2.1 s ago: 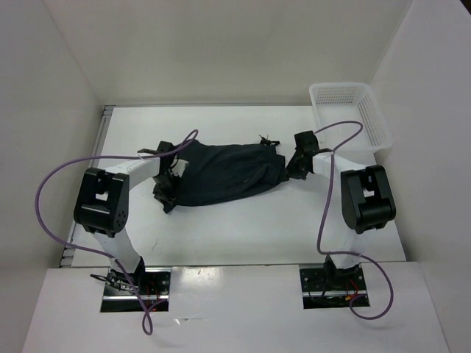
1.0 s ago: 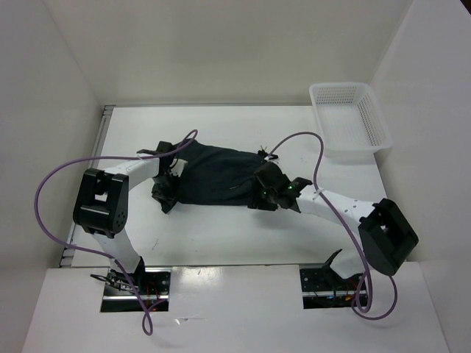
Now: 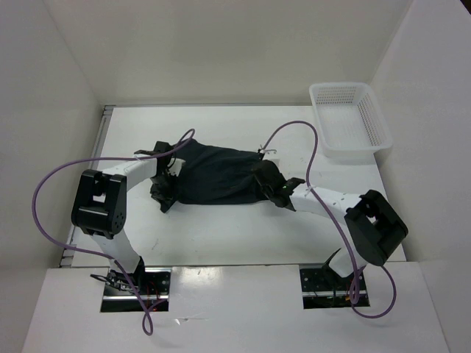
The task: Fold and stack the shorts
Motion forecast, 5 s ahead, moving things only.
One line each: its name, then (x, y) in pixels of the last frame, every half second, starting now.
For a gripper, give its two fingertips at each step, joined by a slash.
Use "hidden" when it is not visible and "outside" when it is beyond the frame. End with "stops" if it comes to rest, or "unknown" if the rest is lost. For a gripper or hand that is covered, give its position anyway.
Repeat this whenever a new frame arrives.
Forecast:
dark navy shorts: (216, 176) (215, 177) (213, 177) (210, 178) (209, 179) (209, 179) (207, 177) stops
robot's left gripper: (164, 204)/(169, 206) (162, 204)/(166, 204) (160, 203)/(166, 204) (146, 202)/(160, 201) (148, 202)/(163, 197) (156, 204)/(162, 201) (158, 204)/(162, 202) stops
robot's right gripper: (260, 190)/(260, 190) (258, 183)/(258, 183) (271, 213)/(280, 200) (264, 177)/(281, 170) (264, 185)/(274, 189) (262, 192)/(274, 199) (264, 190)/(275, 196) (262, 187)/(274, 192) (259, 186)/(270, 190) (259, 183)/(268, 186) (259, 184)/(261, 184)

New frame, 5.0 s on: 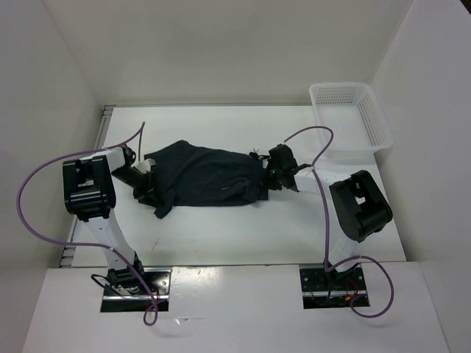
dark navy shorts: (203, 176) (213, 179) (213, 179) (213, 179) (214, 181) (216, 182) (220, 182) stops
robot's left gripper: (160, 207)/(163, 205) (160, 208)/(161, 207) (159, 209)/(162, 207) (158, 209)/(162, 207) (158, 209)/(162, 207) (156, 212)/(165, 207) (156, 212)/(164, 207) (148, 180)/(162, 175) (149, 161)/(164, 159) (162, 159)/(163, 159) (160, 158)/(160, 158)
robot's right gripper: (259, 184)/(260, 184) (278, 170)/(278, 170) (272, 168)/(283, 170) (267, 186)/(278, 190) (276, 190)/(276, 190) (280, 192)/(280, 192) (286, 182)/(298, 185) (282, 178)/(299, 185) (280, 185)/(294, 197) (284, 187)/(288, 190) (288, 188)/(288, 188)

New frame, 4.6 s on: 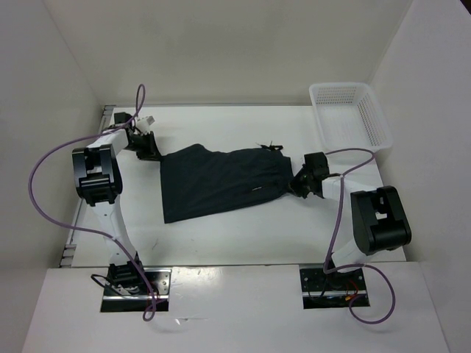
dark navy shorts: (221, 182) (221, 182) (222, 182) (213, 180) (204, 181) (199, 183) (195, 183) (193, 183) (193, 184) (194, 184) (197, 183)
robot's left gripper: (163, 160)/(163, 160) (160, 158)/(160, 158) (159, 160)/(161, 159) (161, 161)/(164, 160) (165, 161)/(168, 160) (165, 161)/(168, 160) (165, 161)/(170, 160) (150, 153)/(167, 150) (162, 170)/(178, 165) (173, 173)/(173, 173) (180, 166)/(180, 166)
robot's right gripper: (285, 188)/(287, 189) (288, 188)/(288, 188) (289, 185)/(289, 185) (268, 160)/(268, 160) (190, 184)/(190, 184) (185, 194)/(185, 194) (171, 195)/(177, 185) (179, 200)/(195, 182) (219, 204)/(237, 194) (223, 204)/(225, 204) (215, 219)/(231, 211)

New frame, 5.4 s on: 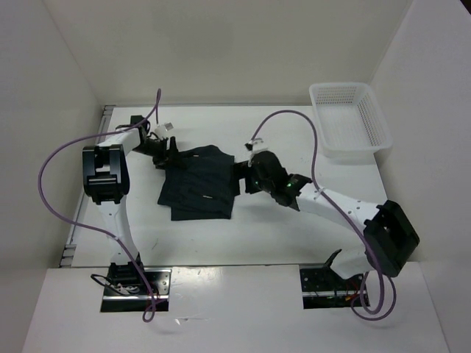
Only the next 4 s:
dark navy shorts: (199, 184) (199, 184) (199, 184) (199, 184) (201, 183) (214, 180) (229, 174) stops
robot's left gripper: (177, 170)/(186, 166) (158, 161)/(173, 157) (149, 193)/(164, 184) (156, 199)/(169, 193) (161, 200)/(164, 198) (165, 201)/(181, 194) (170, 199)/(185, 192) (131, 174)/(148, 167) (99, 169)/(120, 161)
robot's right gripper: (229, 185)/(251, 179) (248, 176)/(270, 175) (253, 162)/(274, 164) (230, 162)/(241, 164) (227, 164)/(229, 164) (251, 160)/(251, 160) (254, 140)/(274, 142) (282, 127)/(307, 131) (307, 138)/(334, 145)

